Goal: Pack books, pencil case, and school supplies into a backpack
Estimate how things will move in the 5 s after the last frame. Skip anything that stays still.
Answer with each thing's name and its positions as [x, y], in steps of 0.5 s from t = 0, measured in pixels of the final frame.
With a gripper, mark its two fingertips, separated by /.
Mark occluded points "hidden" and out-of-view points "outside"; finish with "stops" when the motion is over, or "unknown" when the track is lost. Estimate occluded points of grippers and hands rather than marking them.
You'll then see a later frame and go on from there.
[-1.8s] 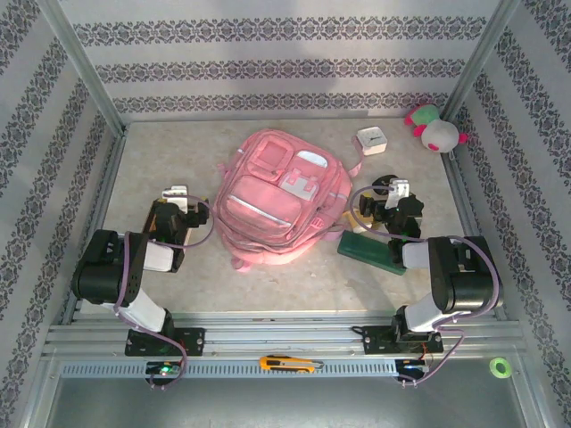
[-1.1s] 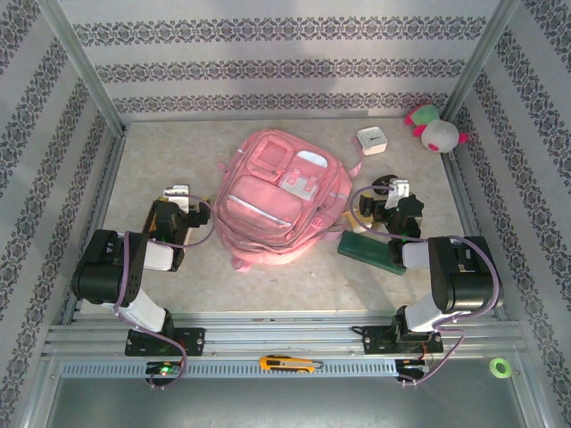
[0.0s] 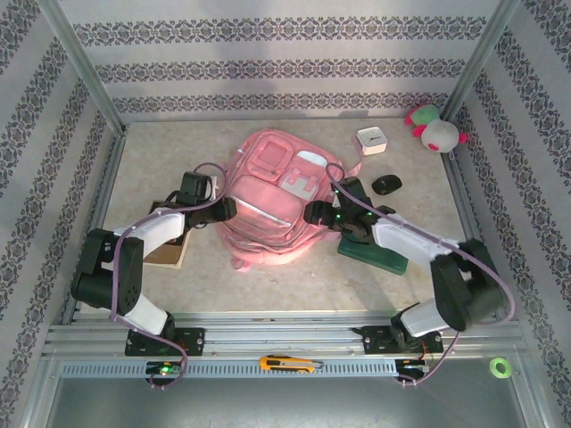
pink backpack: [281, 198] [270, 200] [262, 202] [262, 202] [262, 201] [264, 203] [256, 205] [250, 207] [247, 207] [249, 207] [254, 206]
robot's left gripper: [226, 210]/[237, 208] [235, 232]/[244, 231] [242, 201]/[259, 213] [261, 217]/[264, 241] [265, 216]/[266, 238] [266, 211]/[266, 212] [244, 207]/[244, 208] [234, 194]/[234, 194] [234, 197]/[234, 197] [232, 197]/[232, 197] [243, 201]/[243, 201]
robot's right gripper: [308, 212]/[330, 217] [297, 202]/[311, 206] [320, 191]/[335, 195] [331, 209]/[346, 210] [331, 208]/[347, 208] [338, 206]/[355, 207] [321, 206]/[334, 207] [311, 211]/[322, 210] [303, 203]/[310, 199] [310, 202]/[310, 202] [311, 209]/[311, 209]

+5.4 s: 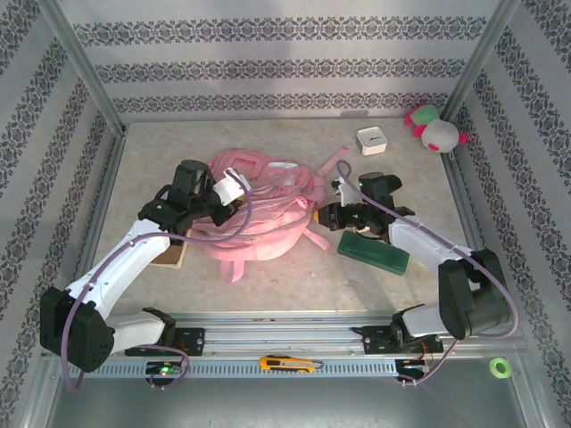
pink backpack: [259, 206] [253, 210] [248, 213] [246, 216] [248, 217] [248, 217] [245, 217] [243, 220] [243, 221] [245, 218] [247, 210]
robot's left gripper: [242, 196]/[242, 196] [242, 197]/[242, 197] [245, 205]/[245, 205] [232, 208]/[232, 209] [235, 209]/[235, 210] [231, 207]/[231, 207] [233, 211]/[233, 212] [236, 218]/[236, 218] [234, 214]/[234, 215] [234, 209]/[234, 209] [242, 202]/[242, 202]
robot's right gripper: [314, 215]/[314, 215] [305, 223]/[305, 223] [312, 215]/[320, 214] [313, 220]/[323, 216] [303, 226]/[306, 221] [307, 221]/[307, 221] [306, 221]/[306, 221] [307, 223]/[317, 215] [301, 226]/[304, 222] [300, 223]/[300, 223] [291, 226]/[291, 226]

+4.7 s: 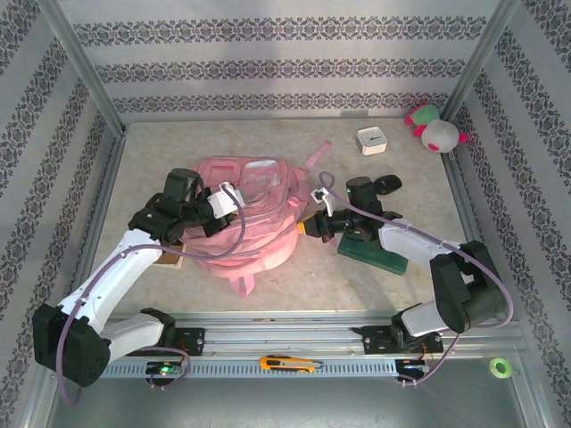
pink backpack: [246, 216] [248, 206] [250, 200] [254, 203] [255, 204] [266, 194] [275, 186] [273, 186] [273, 188] [279, 195] [284, 202]
robot's left gripper: [238, 209]/[239, 209] [244, 198]/[244, 198] [254, 194]/[254, 194] [260, 206]/[260, 206] [261, 207]/[261, 207] [250, 173]/[261, 183] [243, 220]/[257, 225] [253, 235]/[267, 238] [260, 232]/[261, 232] [250, 233]/[250, 233] [233, 229]/[233, 229]
robot's right gripper: [297, 225]/[297, 225] [288, 229]/[288, 229] [270, 234]/[270, 234] [294, 215]/[304, 221] [284, 215]/[285, 216] [281, 204]/[281, 204] [273, 203]/[273, 203] [270, 200]/[270, 200] [269, 201]/[269, 201] [285, 199]/[285, 199] [314, 199]/[314, 199]

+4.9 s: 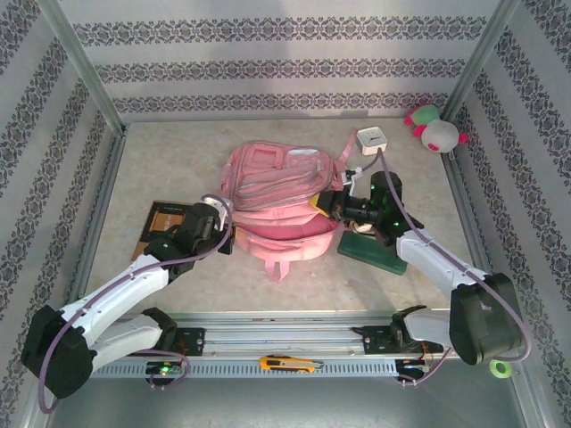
pink backpack: [283, 202] [286, 203] [290, 206] [291, 209] [291, 210] [294, 212] [286, 209] [281, 207] [280, 207] [280, 206] [276, 204]
robot's left gripper: [235, 229]/[235, 229] [231, 218]/[231, 218] [239, 228]/[239, 228] [244, 232]/[244, 232] [243, 232]/[243, 232] [233, 217]/[233, 217] [201, 190]/[221, 193] [207, 189]/[229, 203] [264, 214]/[268, 239] [283, 214]/[285, 240] [281, 194]/[281, 194]
robot's right gripper: [310, 201]/[310, 201] [322, 194]/[322, 195] [329, 211]/[343, 213] [268, 249]/[282, 228] [264, 234]/[265, 233] [281, 240]/[281, 240] [261, 234]/[261, 234] [244, 232]/[248, 212] [312, 205]/[329, 203] [336, 204]/[352, 208] [359, 213]/[377, 222]

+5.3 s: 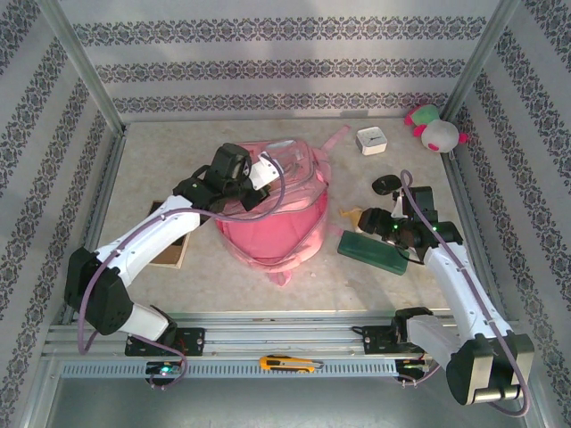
pink backpack: [272, 203] [269, 197] [266, 190] stops
brown and black book: [164, 235] [164, 235] [164, 235] [164, 235] [164, 235] [170, 237] [174, 233] [178, 230] [189, 215] [206, 194] [225, 179]
robot's left gripper: [269, 183]/[269, 183] [270, 187]/[270, 187] [255, 169]/[269, 182] [151, 192]/[171, 184] [141, 216]/[159, 205] [150, 233]/[167, 222] [150, 241]/[167, 230] [157, 228]/[169, 218] [178, 231]/[181, 228] [173, 197]/[176, 196] [230, 190]/[230, 191]
robot's right gripper: [363, 221]/[383, 230] [342, 225]/[363, 230] [308, 211]/[330, 214] [208, 209]/[227, 213] [169, 232]/[188, 237] [172, 228]/[189, 233] [177, 228]/[192, 232] [185, 222]/[198, 226] [185, 222]/[198, 226] [200, 201]/[219, 204] [251, 184]/[269, 174]

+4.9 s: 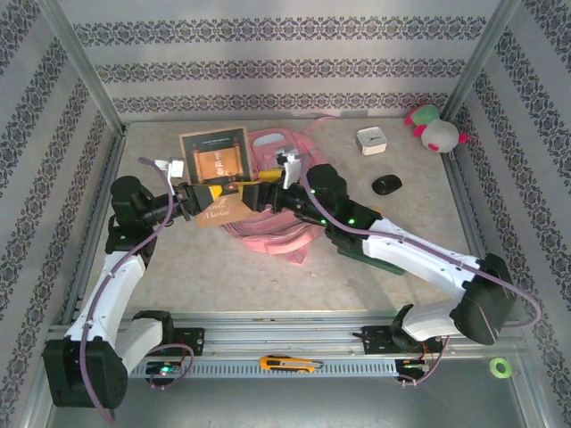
brown and black book: [219, 177] [247, 188] [274, 199] [287, 214] [277, 237] [290, 229] [303, 209] [336, 189] [361, 192] [366, 201] [352, 215]
robot's left gripper: [220, 189]/[221, 190] [243, 189]/[243, 191] [244, 184]/[245, 196] [242, 200]/[248, 227] [252, 212]/[256, 240] [263, 229]/[264, 233] [276, 210]/[276, 213] [261, 182]/[275, 201] [263, 200]/[277, 220] [272, 200]/[272, 200] [269, 183]/[269, 183]
robot's right gripper: [241, 183]/[259, 173] [259, 205]/[269, 193] [291, 218]/[292, 216] [312, 238]/[313, 235] [304, 246]/[304, 244] [319, 230]/[328, 210] [319, 224]/[321, 213] [358, 188]/[360, 188] [367, 197]/[369, 198] [372, 206]/[373, 208] [358, 219]/[358, 222]

